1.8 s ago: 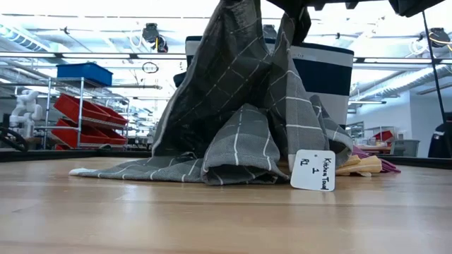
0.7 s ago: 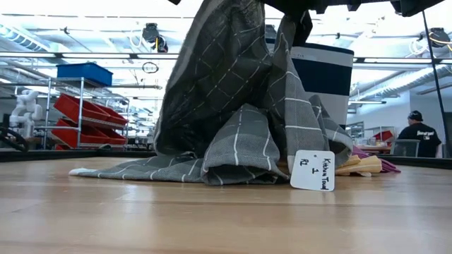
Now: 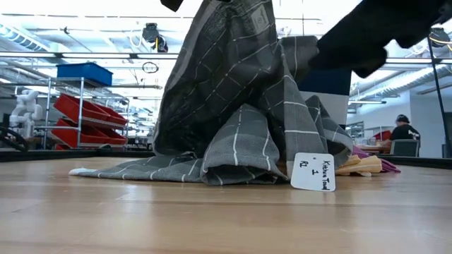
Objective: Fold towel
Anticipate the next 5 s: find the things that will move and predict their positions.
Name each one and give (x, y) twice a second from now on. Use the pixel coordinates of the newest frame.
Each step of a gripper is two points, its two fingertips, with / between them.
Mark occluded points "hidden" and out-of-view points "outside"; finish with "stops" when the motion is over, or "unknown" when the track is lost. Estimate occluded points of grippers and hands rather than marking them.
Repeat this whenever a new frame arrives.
gray checked towel: (236, 110) (237, 111) (239, 113) (239, 112) (240, 112) (241, 111) (244, 106) (246, 103) (245, 103) (245, 103) (253, 98)
robot's left gripper: outside (238, 2)/(238, 2) (239, 0)/(239, 0) outside outside outside outside outside outside outside outside
robot's right gripper: (315, 47)/(307, 64) (305, 93)/(304, 103) (276, 120)/(285, 118) (298, 106)/(308, 104) (298, 83)/(307, 85) (295, 88)/(305, 87) (331, 126)/(334, 124) (328, 119)/(331, 118) (316, 96)/(319, 98) (305, 95)/(309, 96) (318, 105)/(318, 105)

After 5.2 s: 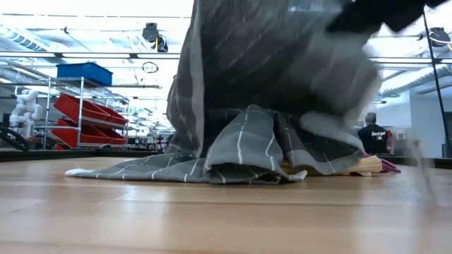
gray checked towel: (257, 95) (240, 94) (203, 100) (186, 108) (215, 113) (222, 120) (225, 120) (237, 123) (260, 126) (268, 129) (272, 131)
robot's right gripper: (327, 36)/(327, 36) outside outside outside outside outside outside outside outside outside outside

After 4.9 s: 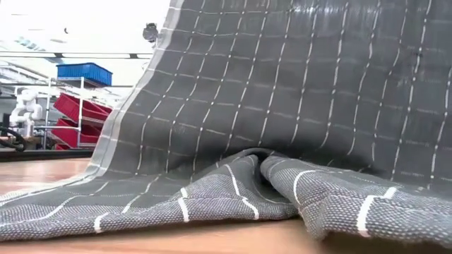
gray checked towel: (272, 131) (273, 132) (275, 133) (280, 137) (283, 141) (282, 147) (280, 155) (274, 163) (268, 172) stops
navy and white fabric basket: hidden hidden hidden (268, 103) (268, 103) (268, 105) (265, 102) (264, 93) stops
robot's left gripper: outside outside outside outside outside (224, 40)/(224, 40) (205, 85)/(204, 84) (214, 77)/(211, 76) (220, 75)/(208, 68) (209, 6)/outside outside

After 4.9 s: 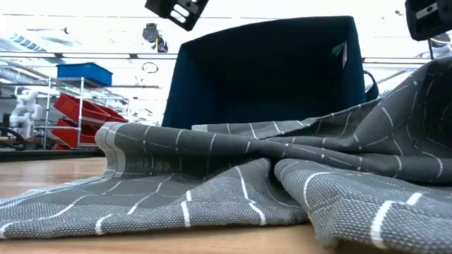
gray checked towel: (267, 175) (267, 175) (267, 175) (265, 176) (259, 180) (254, 187) (253, 189) (251, 191) stops
robot's left gripper: outside (149, 80)/(79, 51) (126, 180)/(43, 182) (125, 212)/(44, 225) (46, 240)/outside outside outside (42, 128)/outside (188, 115)/(160, 116) (233, 119)/(221, 127) (244, 112)/(235, 120)
robot's right gripper: outside outside outside outside outside outside outside outside outside outside/(424, 79) (389, 129)/(372, 124)

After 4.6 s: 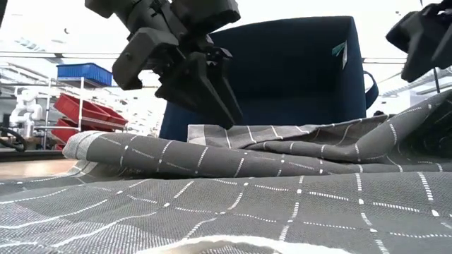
gray checked towel: (250, 192) (250, 192) (250, 192) (254, 186) (261, 175) (262, 175) (263, 175) (262, 175) (261, 175) (260, 174) (257, 169)
robot's left gripper: (238, 118)/(227, 126) (243, 113)/(234, 120) (250, 107)/(242, 114) (273, 79)/(272, 81) (275, 62)/(282, 64) (258, 74)/(264, 82) (263, 81)/(269, 85) (242, 103)/(247, 109) (237, 103)/(240, 111) (224, 99)/(225, 105) (218, 59)/(218, 59)
robot's right gripper: (440, 65)/(409, 79) (379, 129)/(365, 123) (362, 131)/(355, 127) (329, 96)/(329, 96) (300, 61)/(300, 61) (296, 60)/(296, 60) (299, 58)/(299, 58) (300, 59)/(300, 59) (306, 63)/(306, 63) (311, 65)/(311, 65) (314, 69)/(314, 69)

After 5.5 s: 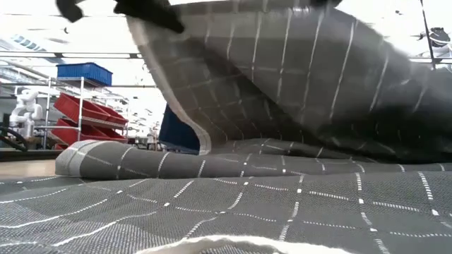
gray checked towel: (254, 152) (240, 182) (239, 182) (237, 182) (237, 182) (237, 182) (237, 182) (237, 182) (236, 180) (237, 178) (243, 164)
robot's left gripper: (184, 31)/(184, 31) (131, 67)/(130, 67) (120, 71)/(120, 71) (119, 70)/(119, 70) (119, 70)/(119, 70) (119, 70)/(119, 70) (122, 71)/(122, 71) (122, 71)/(122, 71) (122, 71)/(122, 71) (121, 72)/(121, 73) (126, 76)/(125, 76)
robot's right gripper: (317, 6)/(317, 6) outside outside (417, 130)/(385, 129) (406, 142)/(371, 142) (426, 142)/(382, 148) (429, 155)/(422, 155) (412, 152)/(369, 154) outside outside outside

